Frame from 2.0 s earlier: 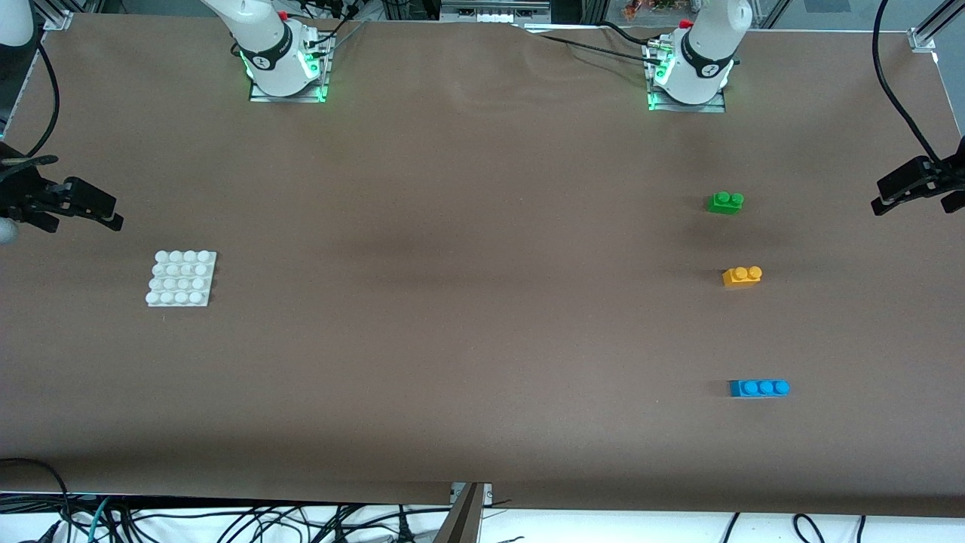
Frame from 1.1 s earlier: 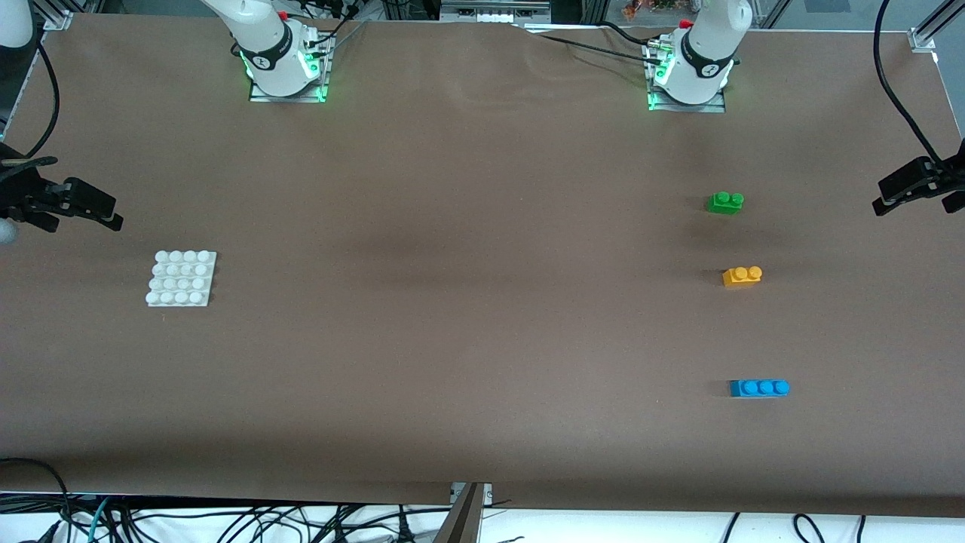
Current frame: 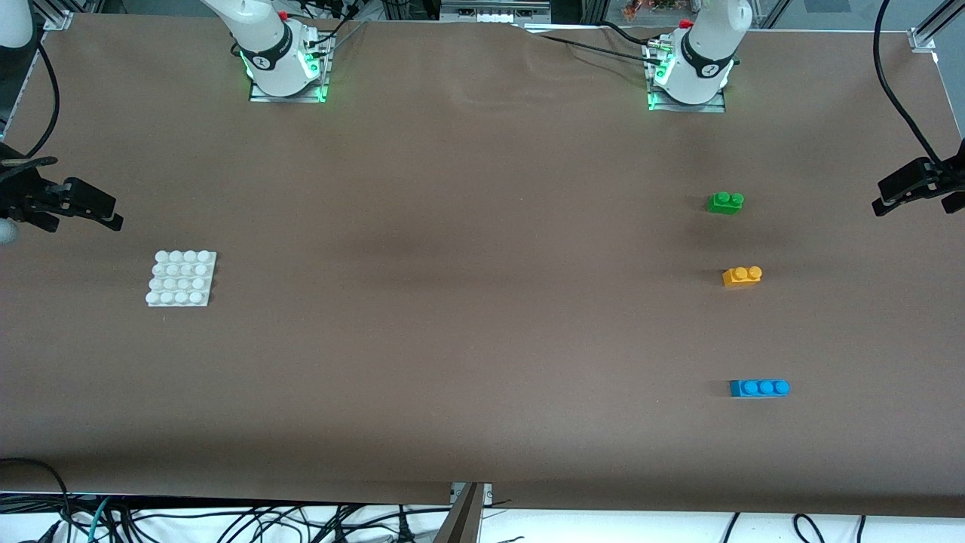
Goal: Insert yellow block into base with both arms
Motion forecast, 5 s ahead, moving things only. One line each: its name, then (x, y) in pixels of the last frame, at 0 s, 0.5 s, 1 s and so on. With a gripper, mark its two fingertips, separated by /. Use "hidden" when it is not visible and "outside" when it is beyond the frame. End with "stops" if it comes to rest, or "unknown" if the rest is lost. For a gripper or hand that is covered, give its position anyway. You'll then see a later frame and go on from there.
robot's left gripper: (877, 210)/(942, 207) (876, 214)/(940, 211) (875, 215)/(940, 211) (874, 215)/(938, 212) (872, 217)/(936, 213) (872, 217)/(935, 214) (871, 217)/(935, 214) (871, 218)/(935, 214) (871, 218)/(935, 214) (872, 218)/(936, 214) (856, 214)/(919, 212)
robot's right gripper: (58, 226)/(117, 225) (58, 226)/(116, 225) (58, 226)/(116, 225) (58, 226)/(116, 225) (65, 230)/(123, 230) (97, 248)/(148, 249) (118, 269)/(163, 274) (139, 263)/(180, 268) (144, 266)/(184, 272) stops

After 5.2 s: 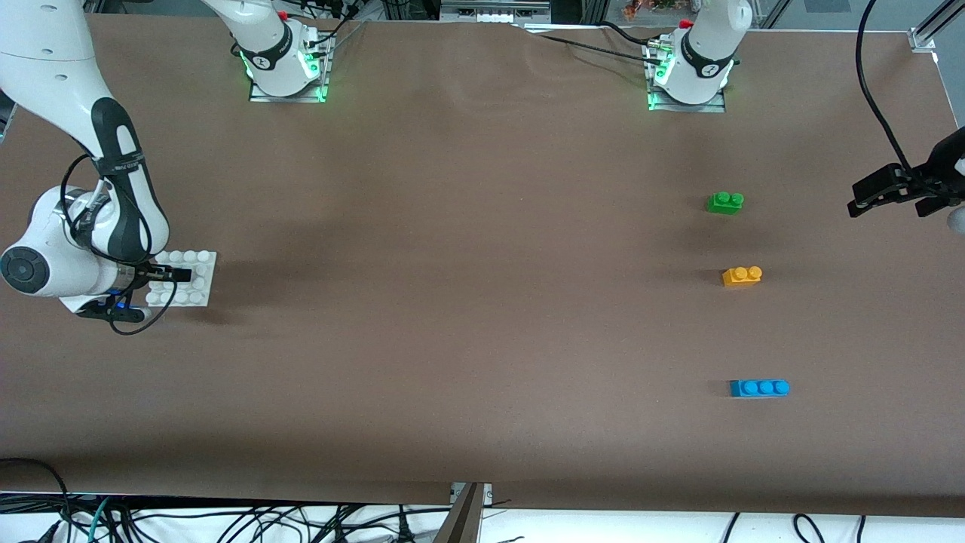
white studded base plate: (181, 279) (184, 280) (204, 284) (258, 291) (327, 288) (389, 281) (432, 275) (463, 269) (477, 264) stops
robot's left gripper: (852, 211)/(915, 210) (844, 201)/(905, 200) stops
robot's right gripper: (148, 269)/(187, 274) (153, 269)/(192, 273) (173, 278)/(212, 280) (226, 286)/(265, 289) (297, 283)/(335, 286) (359, 275)/(398, 277) (408, 266)/(447, 269) (438, 258)/(476, 262) (458, 248)/(496, 253) (457, 253)/(495, 258) (410, 287)/(453, 289)

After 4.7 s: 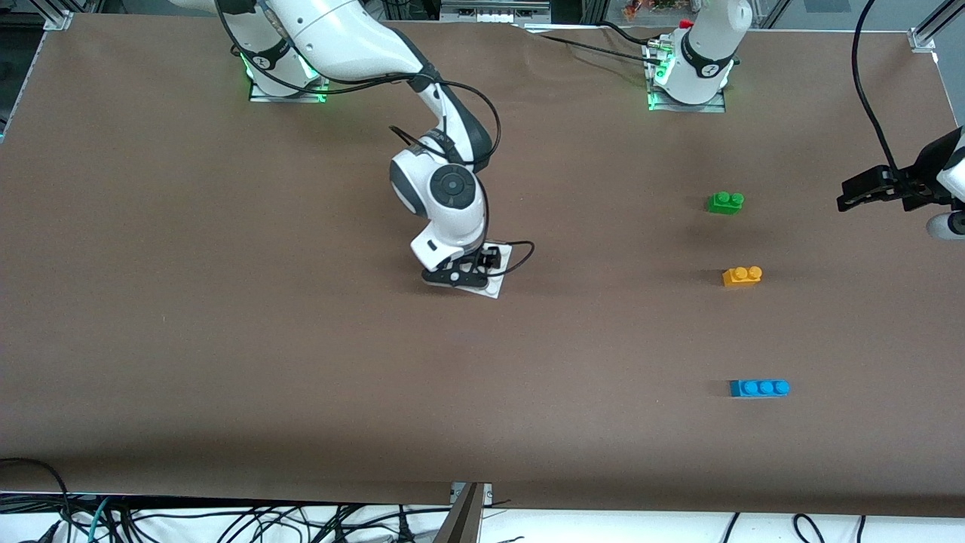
yellow block: (742, 276) (742, 276) (742, 276) (742, 276) (742, 276) (742, 276) (742, 276) (742, 276) (740, 277) (735, 279) (678, 281)
robot's left gripper: (841, 205)/(902, 204) (843, 206)/(905, 204) (839, 209)/(899, 208) (808, 238)/(862, 237) (783, 260)/(830, 257) (760, 277)/(802, 274) (739, 283)/(777, 278) (725, 285)/(762, 279) (727, 285)/(753, 281) (725, 287)/(752, 284) (672, 289)/(702, 287)
robot's right gripper: (446, 264)/(486, 268) (376, 303)/(422, 301) (290, 325)/(343, 323) (238, 332)/(292, 330) (111, 317)/(171, 317) (9, 253)/(72, 257) (20, 243)/(83, 242) stops

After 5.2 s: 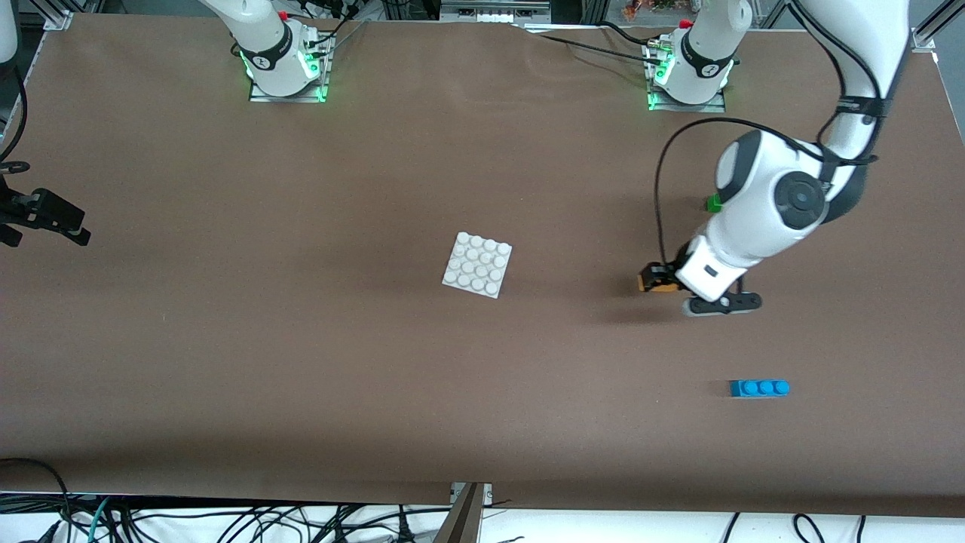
yellow block: (659, 282) (555, 268) hidden hidden hidden (483, 253) (481, 252) (481, 254) (480, 254) hidden hidden
robot's left gripper: (643, 286)/(673, 284) (539, 272)/(569, 269) (479, 252)/(509, 249) (470, 243)/(499, 242) (466, 248)/(494, 248) (465, 252)/(493, 253) (463, 253)/(491, 255) (464, 255)/(491, 257) (462, 258)/(494, 260) (456, 264)/(492, 266) (463, 274)/(507, 274)

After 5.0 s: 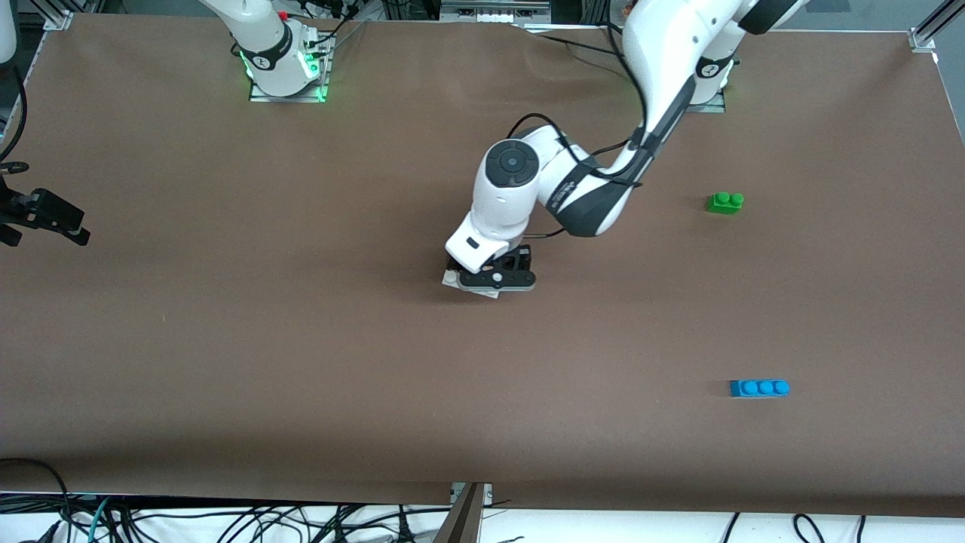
robot's left gripper: (463, 274)/(507, 274) (542, 289)/(593, 283) (635, 274)/(691, 265) (742, 248)/(799, 237) (753, 234)/(809, 222) (756, 236)/(812, 224) (762, 232)/(821, 222) (771, 228)/(832, 222) (776, 228)/(838, 224) (774, 224)/(836, 220) (774, 217)/(835, 213)

